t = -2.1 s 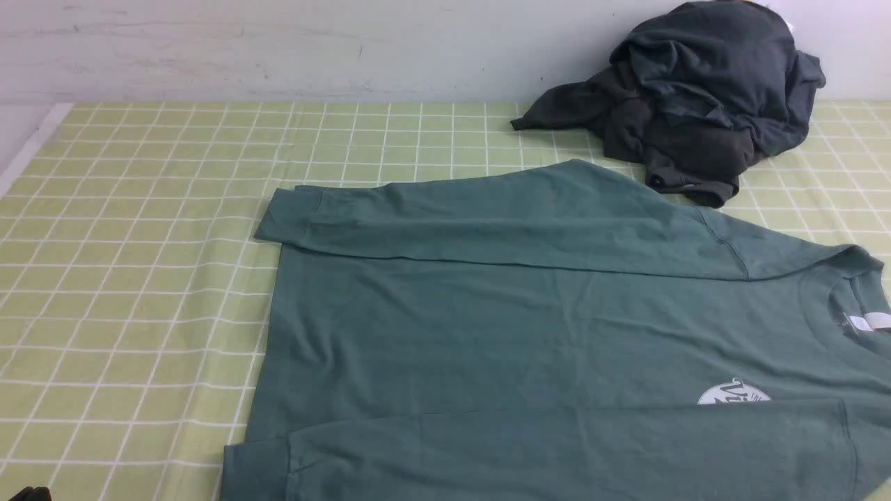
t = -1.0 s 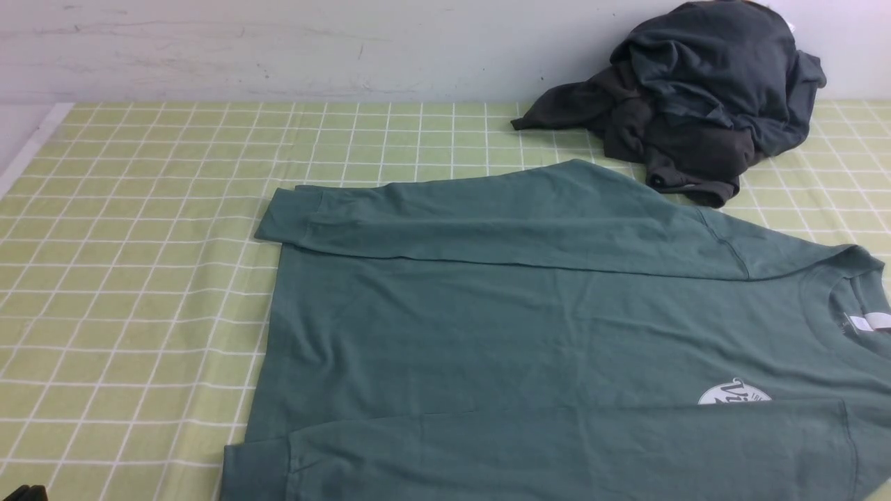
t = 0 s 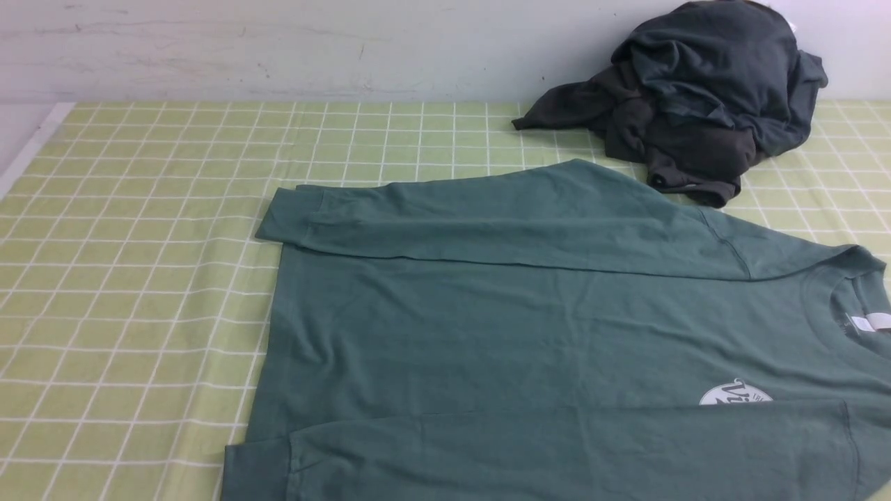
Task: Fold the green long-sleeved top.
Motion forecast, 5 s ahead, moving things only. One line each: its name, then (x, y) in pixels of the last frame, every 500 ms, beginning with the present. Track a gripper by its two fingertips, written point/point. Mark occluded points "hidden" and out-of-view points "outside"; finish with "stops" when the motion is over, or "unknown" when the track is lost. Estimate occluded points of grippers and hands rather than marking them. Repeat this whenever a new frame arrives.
robot's left gripper: outside outside (200, 430)/(203, 430) (217, 450)/(250, 452) (245, 445)/(248, 445) (255, 322)/(258, 323) (276, 300)/(279, 300) (283, 257)/(287, 258) (256, 226)/(290, 226) (269, 218)/(271, 218) (243, 258)/(245, 259)
robot's right gripper: outside outside (772, 441)/(772, 441) (724, 436)/(724, 436) (714, 434)/(715, 434) stops

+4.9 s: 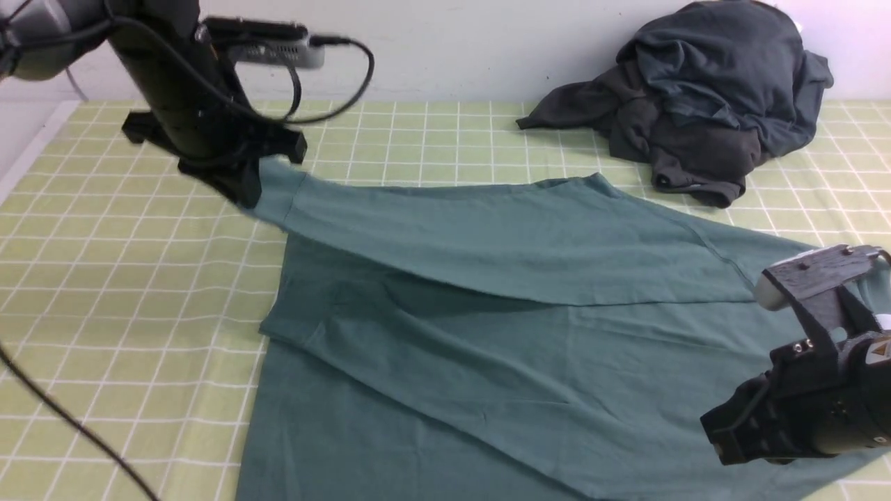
robot's left gripper: (248, 200)/(251, 200) (235, 412)/(246, 415) outside outside outside outside outside outside outside (256, 478)/(256, 479) (257, 481)/(258, 481)
robot's right gripper: (712, 429)/(713, 429) (709, 436)/(710, 436) (700, 450)/(700, 450) (681, 450)/(682, 449) (690, 412)/(690, 412) (826, 488)/(825, 452) (847, 485)/(831, 449) (841, 470)/(836, 458) (832, 459)/(831, 454) (846, 470)/(844, 455) (821, 464)/(817, 443)

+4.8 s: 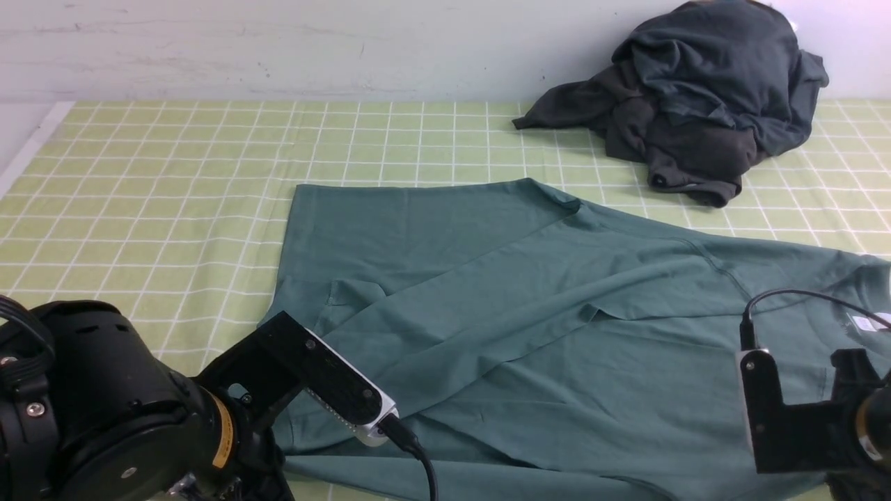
green long-sleeved top: (560, 354) (553, 337) (546, 293) (542, 248) stops
robot's left gripper: (256, 479)/(257, 479) (251, 476)/(251, 476) (254, 246)/(256, 247) (295, 132)/(297, 132) (280, 136)/(299, 142) (255, 154)/(279, 161) (309, 143)/(317, 145) (263, 169)/(274, 172) (179, 364)/(190, 370) (154, 447)/(165, 453) (167, 440)/(178, 446)
robot's right gripper: (845, 479)/(837, 446) (846, 449)/(846, 447) (828, 277)/(829, 276) (751, 199)/(751, 199) (727, 191)/(750, 180) (538, 227)/(538, 226) (607, 108)/(626, 103) (820, 176)/(877, 178) (816, 285)/(863, 294) (838, 271)/(877, 277) (838, 288)/outside

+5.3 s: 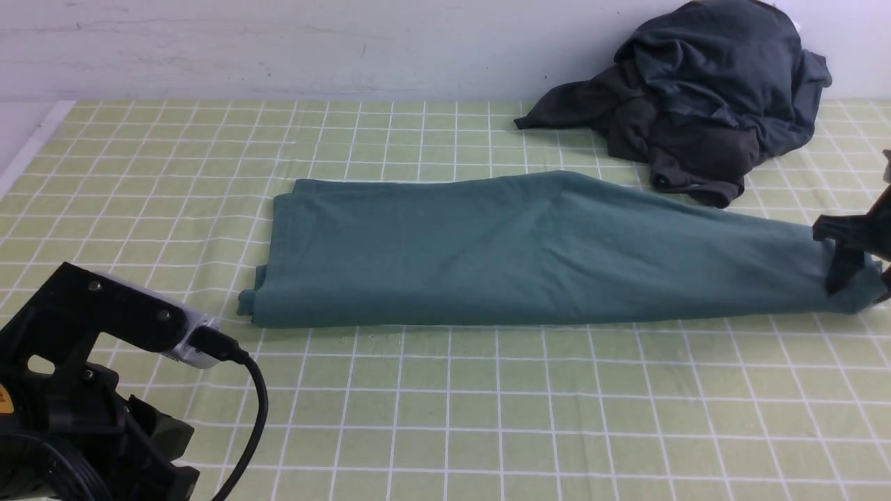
green long-sleeved top: (540, 253) (608, 252) (576, 248) (562, 254) (549, 261) (537, 268) stops
robot's left gripper: (168, 436)/(179, 441) (166, 446)/(177, 452) (167, 444)/(177, 450) (167, 444)/(178, 449) (168, 437)/(179, 442) (173, 455)/(184, 460) (175, 454)/(186, 459) (176, 452)/(186, 458) (88, 430)/(90, 431) outside outside
robot's right gripper: (832, 298)/(872, 306) outside (623, 71)/(628, 71) (406, 242)/(424, 237) (432, 221)/(453, 214) (411, 226)/(411, 226) (470, 321)/(470, 321) (401, 311)/(402, 311) outside outside (786, 456)/(786, 456)

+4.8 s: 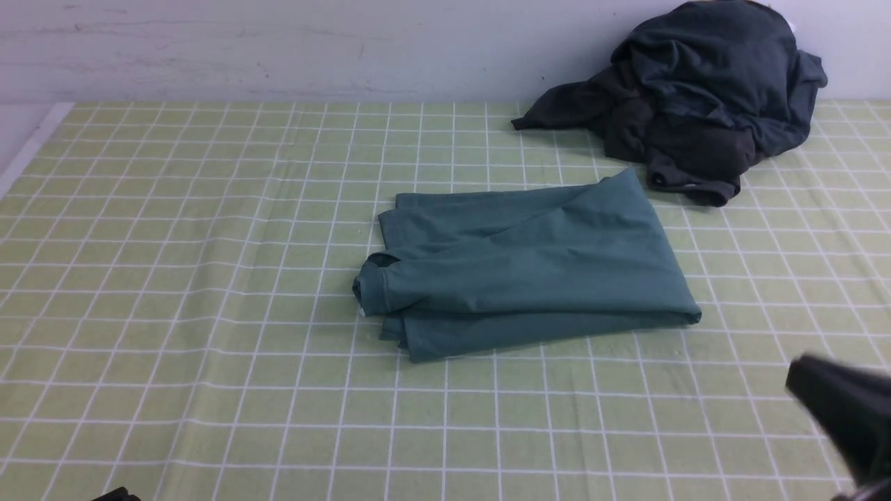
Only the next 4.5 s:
robot's left gripper: outside outside outside outside outside (71, 480)/(72, 480) outside outside stops
robot's right gripper: (805, 367)/(805, 367) outside outside outside stops

